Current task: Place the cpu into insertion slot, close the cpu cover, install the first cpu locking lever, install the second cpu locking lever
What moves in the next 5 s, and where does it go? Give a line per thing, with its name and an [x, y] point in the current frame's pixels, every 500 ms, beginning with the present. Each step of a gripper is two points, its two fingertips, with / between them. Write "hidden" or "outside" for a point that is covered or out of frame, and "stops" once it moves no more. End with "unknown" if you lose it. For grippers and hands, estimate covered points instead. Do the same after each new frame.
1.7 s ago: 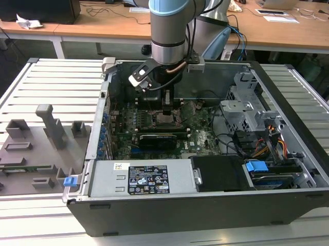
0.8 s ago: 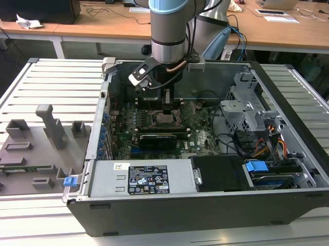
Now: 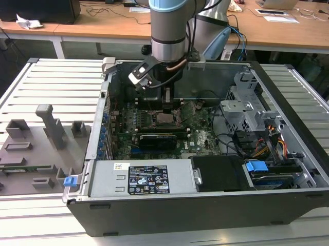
gripper: [167, 113]/[167, 113] [167, 113]/[167, 113] [167, 112]/[167, 112] [169, 110]/[169, 110] [170, 106]/[170, 106] [176, 106]/[176, 106] [178, 105]/[178, 104] [178, 104]/[178, 104] [183, 104]/[183, 104] [188, 104]/[188, 104] [188, 104]/[188, 104]

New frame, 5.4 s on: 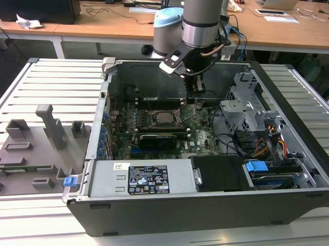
gripper: [190, 104]/[190, 104] [191, 104]/[191, 104] [192, 104]/[192, 104] [194, 104]/[194, 104] [195, 104]/[195, 104] [197, 104]/[197, 104] [200, 105]/[200, 105] [201, 107]/[201, 107] [201, 109]/[201, 109] [200, 109]/[199, 109] [198, 108]/[198, 108]

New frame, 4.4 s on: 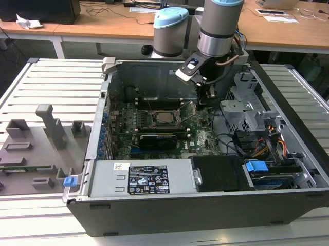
metal CPU socket cover: [186, 112] [185, 112] [184, 112] [183, 112] [182, 111] [181, 111] [180, 111] [179, 110] [177, 110] [171, 113] [165, 118]
gripper: [200, 109]/[200, 109] [198, 108]/[198, 108] [196, 108]/[196, 108] [195, 108]/[195, 108] [193, 108]/[193, 108] [192, 108]/[192, 108] [191, 108]/[191, 108] [189, 108]/[189, 108] [186, 108]/[186, 108] [183, 108]/[183, 108] [180, 109]/[180, 108]

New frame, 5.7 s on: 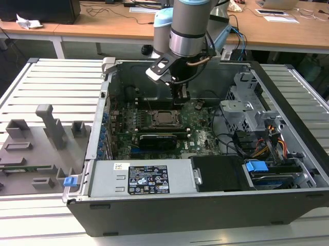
gripper: [174, 110]/[174, 110] [166, 110]/[166, 110] [166, 110]/[166, 110] [166, 110]/[166, 110] [166, 110]/[166, 110] [166, 108]/[166, 108] [166, 106]/[166, 106] [166, 103]/[166, 103] stops

